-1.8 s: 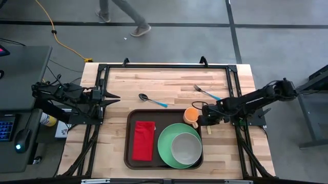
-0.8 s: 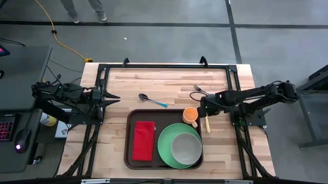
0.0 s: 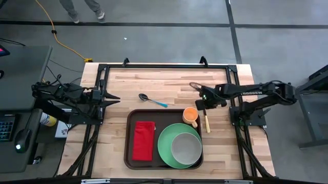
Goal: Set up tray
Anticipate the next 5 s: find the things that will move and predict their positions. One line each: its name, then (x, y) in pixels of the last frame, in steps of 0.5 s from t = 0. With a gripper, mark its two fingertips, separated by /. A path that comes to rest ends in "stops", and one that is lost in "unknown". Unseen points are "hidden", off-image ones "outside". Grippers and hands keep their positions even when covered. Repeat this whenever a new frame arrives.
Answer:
robot's right gripper: (203, 108)/(203, 108) (207, 126)/(207, 126) (207, 126)/(207, 126) (203, 123)/(208, 123) (202, 124)/(208, 124) (203, 125)/(208, 124) stops

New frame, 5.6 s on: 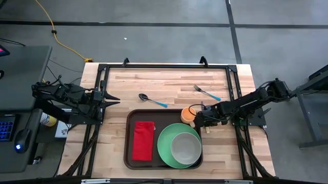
knife with cream handle: (205, 118) (205, 118) (208, 117) (200, 114) (184, 111) (168, 107) (158, 109) (150, 114) (143, 119) (140, 125) (137, 131)
robot's left gripper: (120, 99)/(120, 103) (120, 99)/(120, 103) (120, 99)/(120, 103) (120, 99)/(120, 103) (120, 99)/(120, 103) (121, 98)/(120, 101) (120, 97)/(120, 100) (120, 95)/(121, 98) (120, 94)/(120, 97) (119, 88)/(120, 91) (119, 87)/(120, 90)
robot's right gripper: (204, 127)/(205, 127) (204, 127)/(205, 127) (208, 125)/(209, 125) (211, 121)/(212, 120) (203, 109)/(204, 108) (174, 110)/(174, 110) (155, 127)/(155, 126) (145, 137)/(146, 137) (140, 134)/(141, 133) (144, 146)/(145, 146) (145, 148)/(146, 148)

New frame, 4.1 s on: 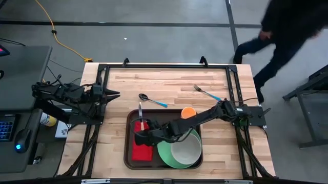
knife with cream handle: (141, 120) (139, 126) (137, 132) (121, 121) (117, 116) (117, 116) (117, 116) (118, 116) (123, 116) (127, 115) (127, 113)
robot's left gripper: (120, 92)/(120, 95) (119, 88)/(120, 91) (119, 87)/(120, 90) (119, 88)/(120, 90) (119, 92)/(120, 95) (118, 100)/(118, 103) (111, 110)/(110, 113) (115, 114)/(115, 116) (117, 115)/(117, 122) (120, 113)/(116, 120) (118, 110)/(115, 117)
robot's right gripper: (141, 134)/(142, 134) (144, 148)/(145, 148) (145, 149)/(146, 149) (145, 150)/(145, 150) (132, 130)/(132, 130) (134, 117)/(134, 117) (148, 106)/(148, 106) (178, 98)/(178, 98) (194, 100)/(194, 100) (206, 105)/(206, 105) (210, 109)/(210, 109)

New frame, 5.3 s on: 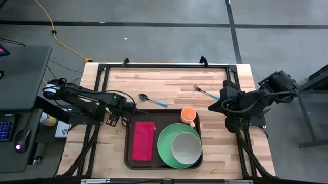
knife with cream handle: (127, 111) (127, 111) (128, 112) (128, 115) (137, 111) (151, 110) (139, 126) (146, 134) (147, 136) (148, 141) (149, 139)
robot's left gripper: (119, 110)/(116, 117) (119, 112)/(115, 119) (117, 112)/(114, 119) (116, 114)/(116, 115) (128, 113)/(128, 114) (151, 113)/(151, 114) (137, 133)/(137, 134) (147, 137)/(148, 137) (146, 138)/(147, 139) (147, 142)/(148, 143) (146, 144)/(147, 144)
robot's right gripper: (210, 109)/(210, 109) (210, 109)/(210, 109) (210, 109)/(210, 109) (211, 111)/(211, 111) (210, 109)/(210, 109) (209, 103)/(209, 103) (216, 94)/(216, 94) (243, 69)/(243, 69) (250, 69)/(250, 69) stops

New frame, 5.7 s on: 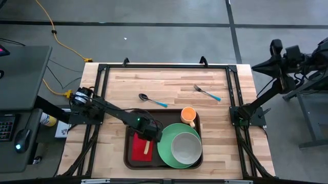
knife with cream handle: (150, 137) (150, 137) (150, 137) (150, 137) (150, 137) (150, 138) (149, 136) (143, 137) (143, 140) (146, 142) (149, 142)
robot's left gripper: (147, 139)/(150, 140) (148, 138)/(149, 139) (148, 137)/(150, 138) (147, 135)/(150, 138) (146, 137)/(149, 140) (148, 140)/(149, 140) (147, 138)/(148, 138) (141, 138)/(142, 139) (141, 142)/(142, 143) (146, 144)/(147, 145) (147, 144)/(151, 145)

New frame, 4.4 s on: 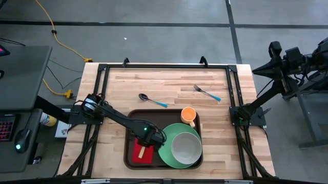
robot's left gripper: (144, 144)/(145, 144) (147, 144)/(149, 145) (146, 144)/(154, 147) (146, 127)/(153, 131) (142, 104)/(147, 109) (150, 94)/(153, 100) (148, 83)/(148, 91) (143, 85)/(141, 93) (142, 86)/(140, 94) stops
robot's right gripper: (252, 74)/(252, 74) (253, 71)/(253, 71) (253, 72)/(253, 71) (253, 72)/(253, 72) (241, 72)/(241, 72) (213, 88)/(213, 88) (201, 86)/(201, 86) (201, 91)/(201, 90) (202, 92)/(205, 88) (204, 95)/(207, 91) (202, 96)/(205, 92)

